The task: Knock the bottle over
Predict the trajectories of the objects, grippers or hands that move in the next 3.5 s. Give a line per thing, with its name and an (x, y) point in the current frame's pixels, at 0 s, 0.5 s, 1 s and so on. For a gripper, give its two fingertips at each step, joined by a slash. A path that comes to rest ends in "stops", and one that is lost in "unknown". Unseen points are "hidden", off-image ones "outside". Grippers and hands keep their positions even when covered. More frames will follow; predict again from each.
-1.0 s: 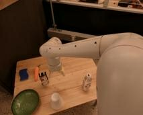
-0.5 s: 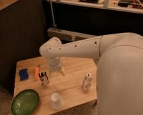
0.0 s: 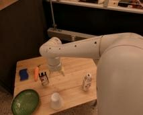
robot's right gripper: (49, 76)/(63, 74) (49, 76)/(63, 74) (49, 76)/(63, 74) (52, 74)/(66, 73) (72, 63)/(82, 63) (96, 63)/(97, 63) (101, 75)/(102, 75) (90, 75)/(91, 75)

